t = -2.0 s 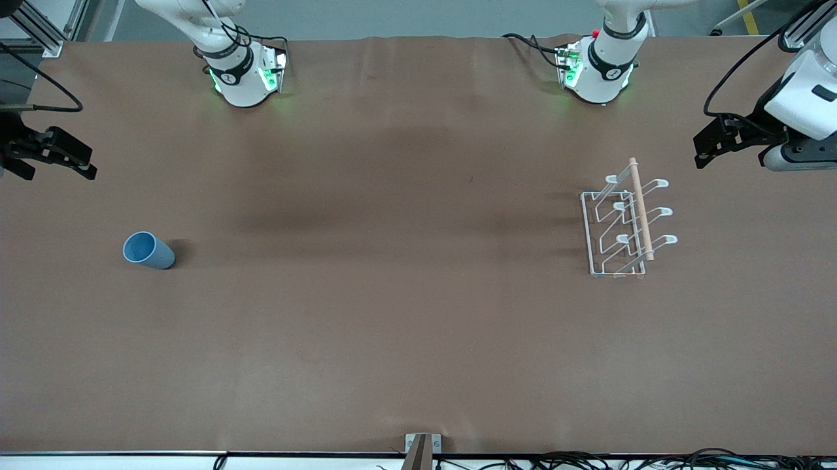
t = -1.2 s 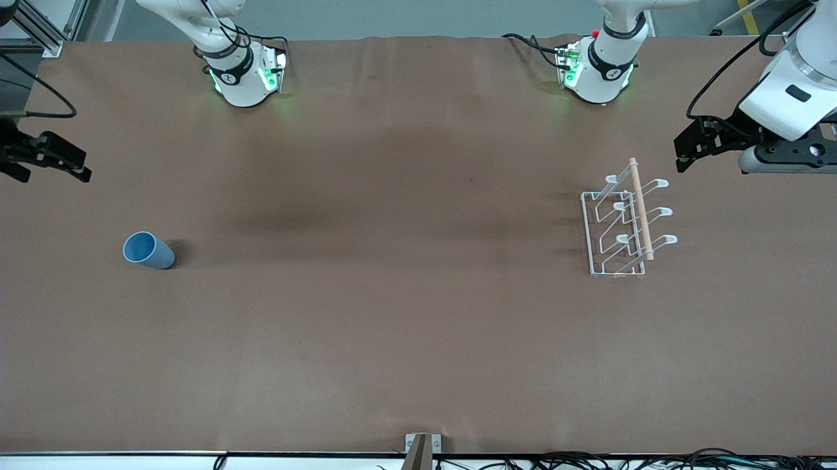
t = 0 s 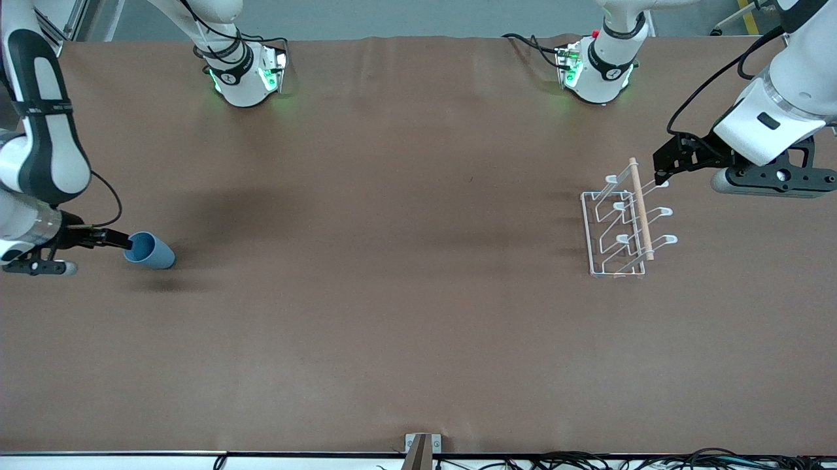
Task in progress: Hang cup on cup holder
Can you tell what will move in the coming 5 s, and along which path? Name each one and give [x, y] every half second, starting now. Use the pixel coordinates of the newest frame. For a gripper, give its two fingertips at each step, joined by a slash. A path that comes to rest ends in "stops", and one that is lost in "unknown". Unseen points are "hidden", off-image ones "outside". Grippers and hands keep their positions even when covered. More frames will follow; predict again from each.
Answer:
blue cup: [149, 251] [149, 251] [150, 251] [194, 235] [240, 218] [289, 196] [343, 167] [364, 152] [366, 147] [367, 141] [372, 141]
robot's left gripper: [659, 182]/[714, 185] [664, 182]/[720, 185] [668, 182]/[725, 185] [668, 180]/[724, 183] [655, 177]/[712, 182] [589, 152]/[644, 166] [480, 104]/[527, 134] [409, 79]/[445, 119] [392, 86]/[416, 131] [372, 111]/[389, 156] [365, 119]/[379, 163]
robot's right gripper: [93, 244]/[128, 245] [126, 240]/[151, 241] [133, 249]/[135, 249] [125, 254]/[127, 254] [184, 239]/[186, 239] [284, 197]/[285, 196] [342, 166]/[343, 165] [353, 157]/[354, 156] [354, 151]/[355, 150] stops

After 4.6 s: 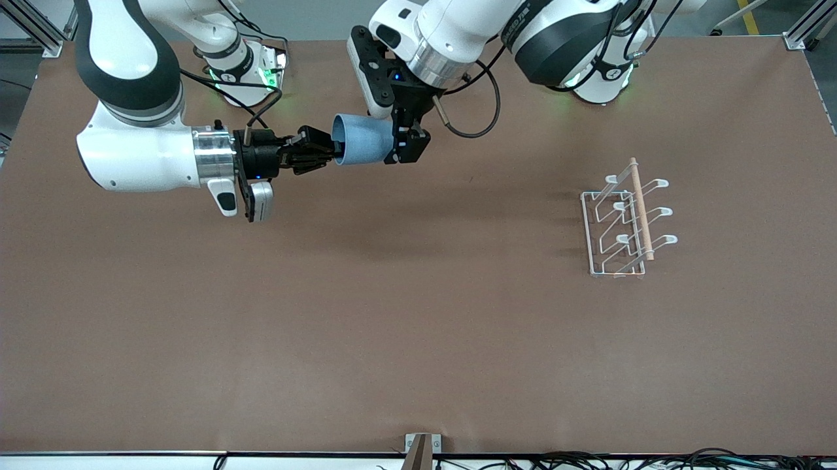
blue cup: [368, 140] [373, 142] [379, 144] [455, 164] [570, 199] [637, 226] [649, 233] [647, 234] [644, 235] [637, 237] [607, 247]
robot's left gripper: [371, 116]/[387, 161] [364, 122]/[377, 166] [371, 137]/[380, 170] [451, 152]/[465, 184] [577, 178]/[593, 207] [657, 212]/[674, 244] [652, 218]/[659, 249] [655, 221]/[658, 252] [656, 224]/[657, 254] [649, 226]/[651, 255] [645, 224]/[650, 261]
robot's right gripper: [355, 149]/[356, 147] [355, 148]/[356, 147] [355, 150]/[357, 148] [346, 158]/[355, 143] [266, 201]/[285, 188] [174, 223]/[205, 216] [95, 219]/[141, 218] [58, 190]/[111, 188] [37, 160]/[95, 161] [54, 165]/[110, 166] [55, 164]/[111, 165]

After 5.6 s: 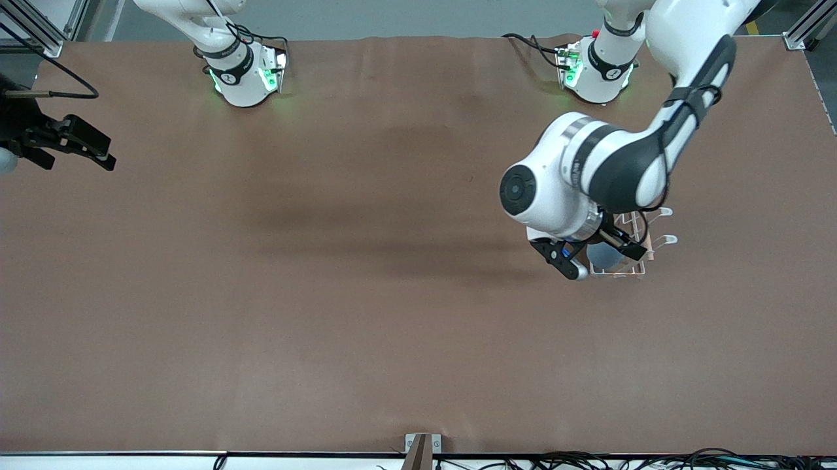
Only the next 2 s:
robot's left gripper: [605, 225]/[640, 249] [576, 241]/[625, 249] [593, 228]/[650, 231] [631, 191]/[690, 190] [709, 162]/[769, 160]
robot's right gripper: [55, 164]/[111, 165] [53, 164]/[109, 165] [35, 166]/[92, 166] stops

